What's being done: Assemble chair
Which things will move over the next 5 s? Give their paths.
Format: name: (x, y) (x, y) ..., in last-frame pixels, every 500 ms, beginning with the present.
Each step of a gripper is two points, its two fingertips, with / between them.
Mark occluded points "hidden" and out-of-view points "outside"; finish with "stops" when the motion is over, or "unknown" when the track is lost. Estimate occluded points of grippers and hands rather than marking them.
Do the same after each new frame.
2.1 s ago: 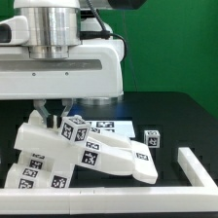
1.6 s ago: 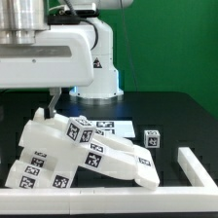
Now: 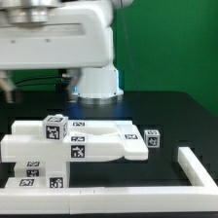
white chair assembly: (67, 150) (64, 151) (60, 151) (60, 151) (60, 151) (57, 151) stops
white tagged cube nut: (55, 128) (51, 129) (48, 129) (48, 129) (48, 129) (44, 130) (43, 131) (43, 131) stops
gripper: (30, 103)/(75, 103) (38, 124)/(85, 125) (28, 119)/(74, 120) (29, 122)/(72, 123) (41, 122)/(59, 123) (37, 121)/(48, 125) (41, 121)/(42, 126) (43, 121)/(40, 127) (39, 122)/(58, 132) (30, 125)/(62, 131) (29, 133)/(71, 135)

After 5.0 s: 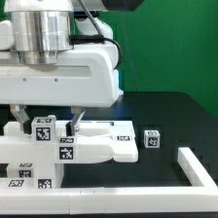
white chair assembly: (57, 151) (72, 155) (83, 157) (87, 157) (89, 157) stops
white tagged cube nut: (44, 129) (47, 129) (50, 128) (52, 128) (54, 128) stops
gripper: (29, 133)/(71, 135) (43, 133)/(58, 136) (49, 132)/(58, 137) (46, 130)/(62, 140) (65, 101)/(85, 107) (80, 96)/(101, 102) (118, 88)/(141, 92) (132, 89)/(159, 96) (142, 94)/(174, 98) (137, 102)/(173, 103) (140, 123)/(172, 121)

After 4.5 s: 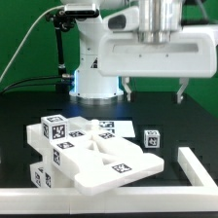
white tagged cube nut: (152, 139) (152, 139) (152, 139) (152, 139) (152, 139) (152, 139) (153, 139) (148, 125) (140, 103) (128, 83) (125, 77)
gripper: (137, 102)/(173, 103) (140, 123)/(172, 121) (133, 132)/(164, 131) (137, 138)/(168, 138) (140, 139)/(169, 138) (146, 139)/(162, 138) (148, 139)/(160, 138) (145, 131)/(158, 130) (132, 97)/(147, 96) (119, 83)/(135, 81) (117, 76)/(133, 74)

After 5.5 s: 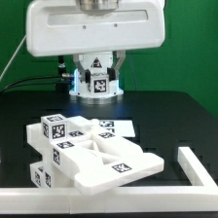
white tagged cube nut: (99, 84) (94, 91) (96, 100) (98, 109) (95, 112) (93, 112) (95, 113) (95, 115) stops
gripper: (87, 84)/(105, 82) (84, 86)/(101, 84) (83, 101)/(101, 100) (90, 108)/(108, 107) (87, 110)/(105, 108) (85, 110)/(103, 109) (89, 112)/(106, 110) (87, 114)/(105, 113) (79, 114)/(111, 112) (75, 115)/(115, 112) (74, 115)/(113, 112)

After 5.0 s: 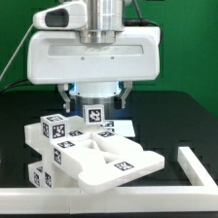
white chair assembly: (90, 156) (90, 156) (90, 156) (90, 156) (86, 157) (82, 158) stops
white tagged cube nut: (54, 128) (54, 128) (54, 128) (54, 128) (54, 125) (54, 123) (54, 123) (54, 123) (54, 123) (55, 122) (57, 122)
white tagged cube nut: (94, 115) (94, 115) (94, 115) (95, 115) (95, 115) (97, 115) (99, 115) (100, 116) (100, 116) (101, 116) (104, 116)
gripper: (74, 115)/(113, 112) (82, 118)/(105, 116) (84, 117)/(102, 117) (84, 117)/(102, 117) (89, 117)/(106, 118) (92, 116)/(107, 119) (89, 115)/(112, 121) (77, 114)/(118, 116) (82, 119)/(120, 117) (92, 121)/(112, 119) (94, 120)/(111, 121)

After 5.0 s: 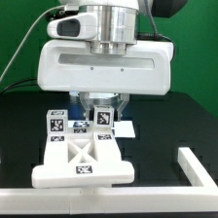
white chair assembly: (83, 158) (80, 157) (83, 157) (83, 157) (83, 157) (81, 158) (76, 157) (80, 157) (84, 157) stops
white tagged cube nut: (57, 122) (58, 121) (60, 121) (61, 121) (61, 121) (60, 121) (59, 121) (65, 120) (69, 120) stops
white tagged cube nut: (104, 116) (102, 117) (106, 117) (107, 116) (107, 116) (106, 117) (103, 118) (108, 118) (113, 118) stops
gripper: (94, 120)/(111, 121) (95, 120)/(110, 122) (95, 118)/(118, 123) (86, 119)/(127, 119) (86, 118)/(119, 113) (95, 116)/(112, 116) (94, 116)/(112, 117) (104, 114)/(118, 118) (99, 113)/(128, 120) (89, 115)/(131, 117) (96, 118)/(136, 117)

